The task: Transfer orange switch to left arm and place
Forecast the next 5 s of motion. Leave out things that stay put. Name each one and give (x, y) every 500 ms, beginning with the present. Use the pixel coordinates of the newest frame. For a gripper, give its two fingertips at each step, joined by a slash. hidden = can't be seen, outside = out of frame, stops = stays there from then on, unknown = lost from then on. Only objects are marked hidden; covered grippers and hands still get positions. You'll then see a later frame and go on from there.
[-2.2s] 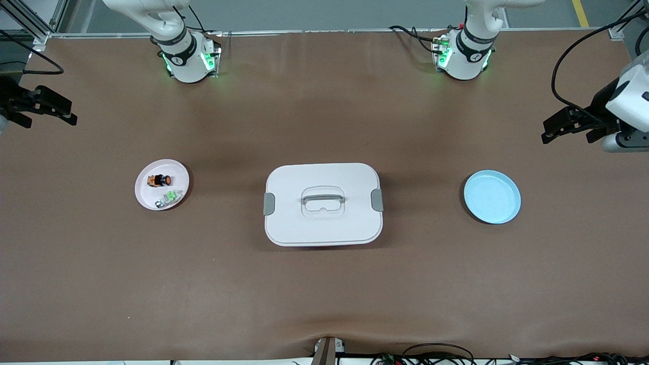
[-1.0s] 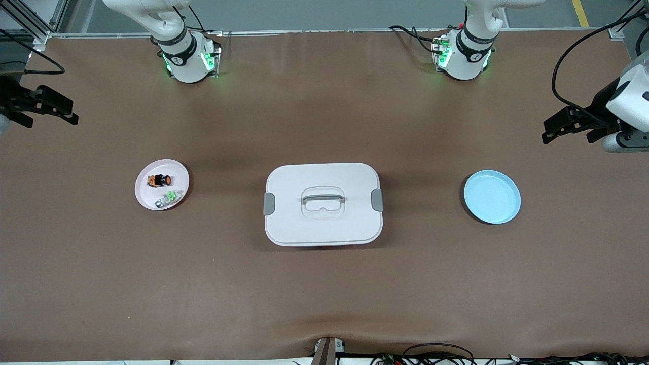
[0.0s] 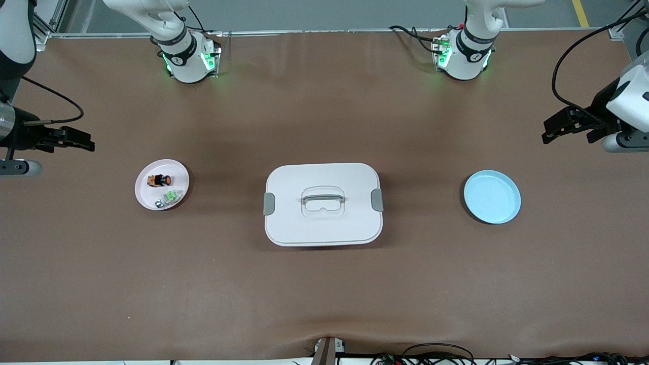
robot's right gripper: (55, 148)/(92, 147) (63, 163)/(99, 163) (83, 176)/(113, 178) (115, 182)/(139, 185) (127, 181)/(151, 180) (138, 182)/(162, 181) (143, 182)/(167, 180) (143, 182)/(167, 180) (144, 181)/(168, 180) (150, 182)/(167, 182) (162, 177)/(177, 178)

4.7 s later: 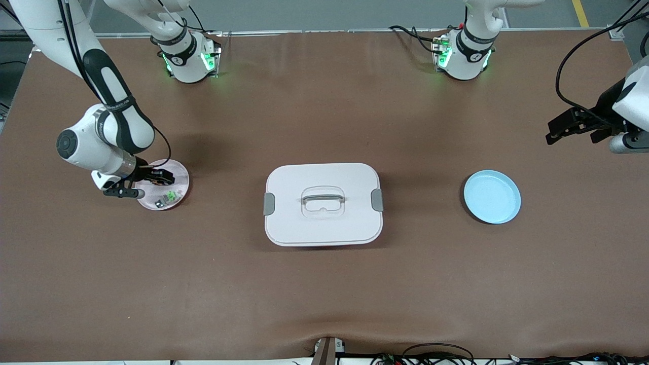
orange and black switch: hidden hidden (174, 168) (196, 157) (243, 160) (273, 170) (303, 173) (316, 174) (329, 175) (338, 177) (337, 179)
robot's left gripper: (549, 141)/(590, 140) (550, 141)/(591, 140) (550, 141)/(591, 140) (550, 142)/(591, 140) (549, 142)/(590, 141) (549, 142)/(590, 141) (549, 142)/(590, 141) (549, 142)/(590, 141) (550, 143)/(591, 141) (525, 131)/(560, 137) (468, 129)/(491, 142)
robot's right gripper: (156, 179)/(172, 180) (161, 174)/(175, 178) (167, 163)/(183, 173) (192, 147)/(207, 162) (241, 152)/(252, 173) (274, 161)/(282, 185) (308, 164)/(312, 190) (335, 171)/(339, 197) stops

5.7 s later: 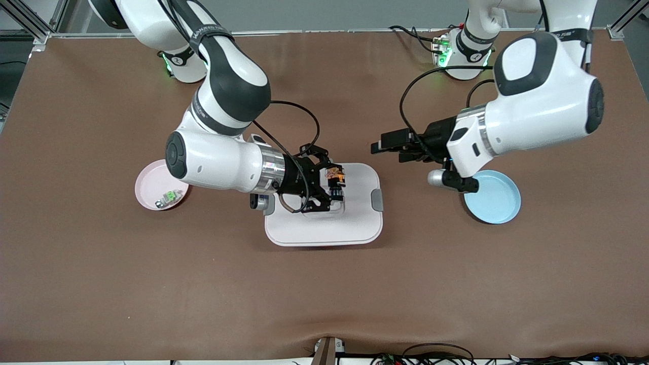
orange and black switch: (337, 182) (338, 184) (338, 186) (339, 188) (348, 191) (353, 190) (356, 191) (356, 192) (355, 193) (352, 196) (350, 198)
robot's left gripper: (372, 150)/(398, 158) (344, 153)/(371, 160) (339, 168)/(364, 171) (339, 172)/(364, 175) (344, 174)/(369, 177) (348, 173)/(373, 177) (346, 182)/(371, 186) (338, 185)/(364, 189) (337, 186)/(362, 190) (337, 186)/(362, 190) (339, 188)/(349, 189)
robot's right gripper: (339, 169)/(341, 198) (341, 172)/(341, 200) (341, 172)/(341, 201) (341, 174)/(342, 202) (351, 176)/(350, 204) (357, 176)/(356, 204) (360, 174)/(359, 202) (363, 172)/(361, 201) (362, 173)/(360, 202) (360, 176)/(357, 205) (358, 178)/(355, 207)

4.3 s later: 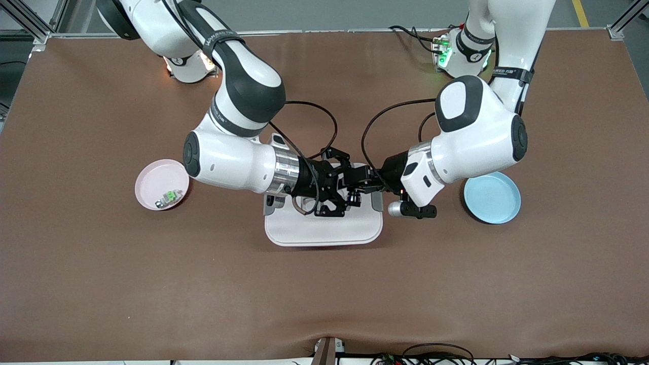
orange and black switch: (353, 195) (350, 198) (351, 198) (353, 198) (359, 196) (413, 169) (487, 142) (530, 144) (572, 147) (554, 164) (528, 172)
robot's left gripper: (337, 186)/(362, 190) (338, 188)/(354, 190) (339, 188)/(349, 189) (341, 189)/(350, 191) (346, 189)/(356, 190) (401, 161)/(411, 164) (476, 133)/(488, 134) (529, 145)/(540, 139) (566, 152)/(573, 142) (549, 171)/(553, 159) (525, 179)/(527, 168)
robot's right gripper: (361, 174)/(358, 204) (358, 178)/(355, 207) (358, 178)/(355, 207) (354, 177)/(350, 214) (329, 182)/(330, 221) (265, 169)/(279, 204) (173, 156)/(202, 174) (128, 139)/(165, 147) (116, 130)/(156, 133) (107, 137)/(147, 140) (109, 136)/(146, 138)

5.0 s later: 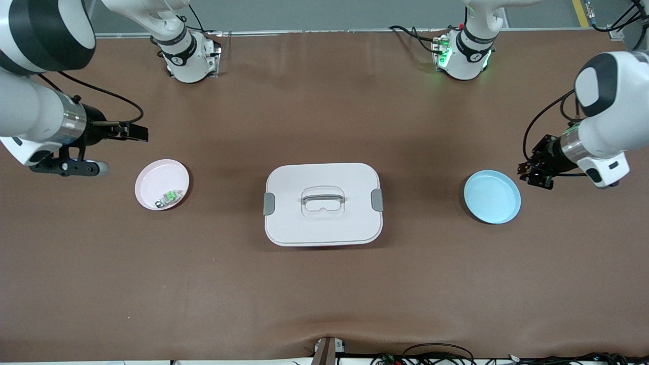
orange and black switch: (526, 172) (514, 176) (501, 179) (488, 182) (485, 185) stops
robot's left gripper: (523, 179)/(525, 168) (507, 180)/(507, 170) (498, 181)/(498, 171) (487, 188)/(487, 179) (479, 193)/(480, 185) (482, 201)/(483, 183) (487, 210)/(487, 185) (487, 213)/(489, 187) (494, 219)/(499, 191) (491, 209)/(512, 192) (491, 200)/(521, 197)
robot's right gripper: (108, 135)/(145, 137) (93, 139)/(129, 142) (94, 142)/(130, 145) (93, 144)/(128, 146) (89, 143)/(125, 146) (64, 127)/(103, 132) (64, 128)/(105, 132) (55, 133)/(98, 129) (37, 126)/(81, 122) (24, 125)/(67, 122) (12, 130)/(56, 127)

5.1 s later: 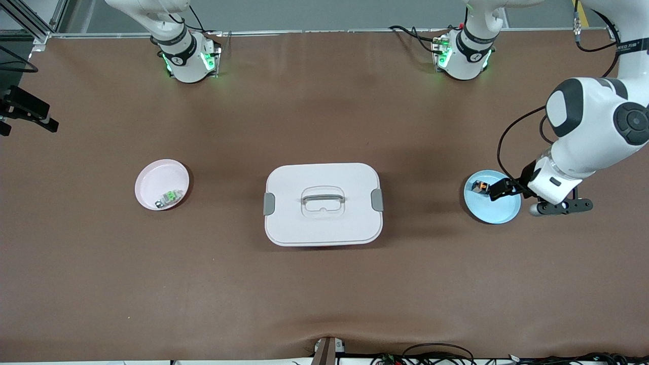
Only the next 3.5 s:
robot's left gripper: (492, 198)/(523, 196) (511, 184)/(545, 182) (533, 152)/(569, 152) (529, 138)/(567, 139) (541, 156)/(581, 157) (546, 163)/(587, 163) stops

